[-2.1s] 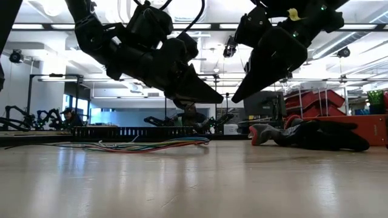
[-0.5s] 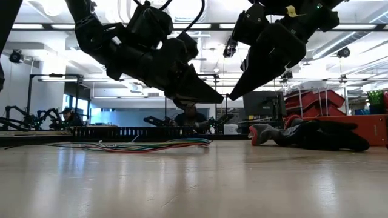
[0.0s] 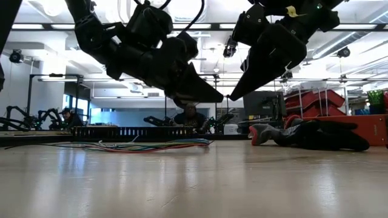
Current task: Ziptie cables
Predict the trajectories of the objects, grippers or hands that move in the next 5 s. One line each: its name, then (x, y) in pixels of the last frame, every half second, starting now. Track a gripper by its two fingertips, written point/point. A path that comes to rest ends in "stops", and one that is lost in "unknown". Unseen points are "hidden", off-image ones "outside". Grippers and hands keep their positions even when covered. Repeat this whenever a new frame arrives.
bundle of multicoloured cables: (134, 147) (134, 147) (138, 147) (150, 146) (152, 146) (155, 146) (149, 147) (126, 149) (109, 152) (111, 152) (114, 152)
black zip tie: (207, 117) (207, 116) (213, 115) (215, 117) (196, 122) (178, 126) (173, 125) (179, 125) (186, 125) (187, 125) (192, 124)
left gripper: (224, 97)/(221, 101) (218, 93)/(213, 100) (213, 138)/(207, 139) (232, 138)/(228, 140) (210, 129)/(206, 130) (189, 121)/(184, 121) (146, 135)/(141, 135) (85, 146)/(79, 146) (145, 96)/(142, 96) (205, 128)/(199, 129) (218, 141)/(211, 140)
right gripper: (229, 97)/(234, 101) (229, 97)/(234, 101) (237, 95)/(242, 99) (233, 96)/(238, 101) (206, 100)/(211, 104) (178, 103)/(184, 107) (182, 103)/(188, 107) (199, 102)/(206, 108) (207, 102)/(215, 109) (210, 99)/(217, 106) (218, 96)/(225, 104)

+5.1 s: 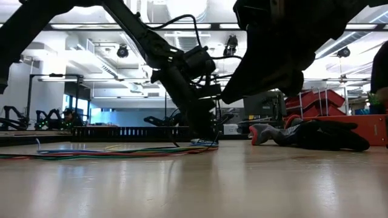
left gripper: (218, 142)/(212, 141) (212, 131)/(204, 134) (203, 140)/(194, 141) (186, 131)/(176, 131) (183, 97)/(179, 98) (186, 113)/(182, 114) (190, 129)/(184, 130) (194, 114)/(189, 115) (153, 62)/(147, 64) (100, 46)/(94, 48) (72, 39)/(65, 41)
right gripper: (220, 96)/(227, 104) (219, 100)/(227, 108) (219, 100)/(227, 107) (217, 98)/(225, 105) (216, 98)/(224, 105) (216, 101)/(224, 108) (215, 103)/(223, 110) stops

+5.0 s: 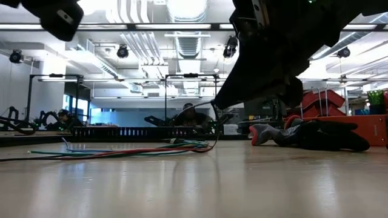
left gripper: (72, 39)/(65, 41) (86, 48)/(80, 49) (100, 28)/(94, 29) (115, 8)/(110, 8) (119, 16)/(112, 16) (119, 17)/(113, 17) (119, 18)/(112, 18) stops
right gripper: (213, 102)/(221, 110) (213, 101)/(221, 109) (209, 96)/(217, 104) (203, 88)/(211, 95) stops

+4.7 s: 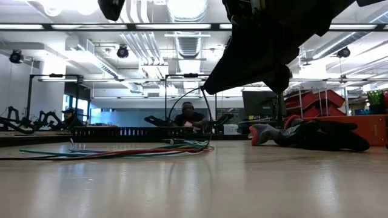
black zip tie: (190, 119) (190, 119) (190, 119) (190, 119) (189, 118) (188, 115) (187, 115) (186, 116) (186, 116) (185, 115) (183, 113)
left gripper: (117, 20)/(111, 20) (117, 20)/(111, 20) (115, 23)/(109, 23) (113, 26)/(107, 26) (124, 34)/(121, 38) (142, 46)/(144, 55) (145, 42)/(149, 52) (145, 37)/(149, 48) (145, 37)/(149, 47) (148, 38)/(152, 48) (156, 39)/(159, 50)
right gripper: (202, 87)/(211, 94) (202, 87)/(211, 94) (202, 87)/(211, 94) (202, 87)/(211, 94) (200, 85)/(209, 92) (197, 80)/(205, 88) (195, 80)/(203, 88) (195, 81)/(202, 88) (195, 81)/(202, 88) (193, 80)/(200, 87) (189, 78)/(197, 84)

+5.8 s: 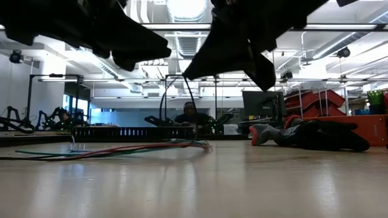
bundle of multicoloured cables: (115, 150) (113, 150) (110, 150) (108, 150) stops
black zip tie: (179, 111) (160, 113) (142, 115) (127, 118) (126, 121) (127, 121) (126, 123) (123, 124) (121, 126) (118, 126) (115, 126)
left gripper: (168, 42)/(171, 53) (158, 50)/(158, 62) (147, 59)/(145, 71) (139, 71)/(132, 83) (139, 92)/(124, 99) (138, 91)/(131, 98) (139, 96)/(135, 102) (140, 98)/(136, 104) (141, 100)/(137, 106) stops
right gripper: (183, 74)/(191, 80) (164, 77)/(171, 83) (145, 79)/(150, 86) (129, 82)/(134, 89) (128, 85)/(133, 92) (131, 89)/(136, 97) (134, 89)/(138, 97) (133, 75)/(139, 83) (133, 61)/(140, 68) (133, 57)/(140, 63) (131, 84)/(137, 92)

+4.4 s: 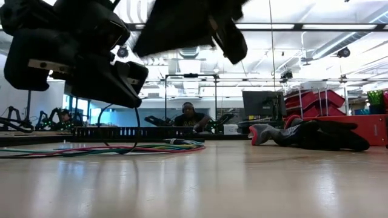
black zip tie: (119, 127) (115, 126) (113, 124) (112, 124) (111, 124) (106, 126) (100, 131) stops
left gripper: (142, 101)/(138, 107) (140, 102)/(136, 108) (134, 98)/(130, 102) (133, 98)/(128, 103) (131, 99)/(126, 103) (125, 105)/(120, 109) (119, 119)/(113, 123) (118, 121)/(113, 126) (119, 121)/(114, 125) (120, 121)/(115, 124) (118, 116)/(112, 119)
right gripper: (133, 50)/(140, 57) (132, 82)/(138, 90) (127, 93)/(132, 101) (126, 95)/(133, 101) (126, 97)/(133, 102) (123, 98)/(130, 104) (137, 91)/(147, 99) (133, 98)/(143, 106) (124, 108)/(132, 116) (114, 118)/(121, 125) (114, 114)/(122, 119)

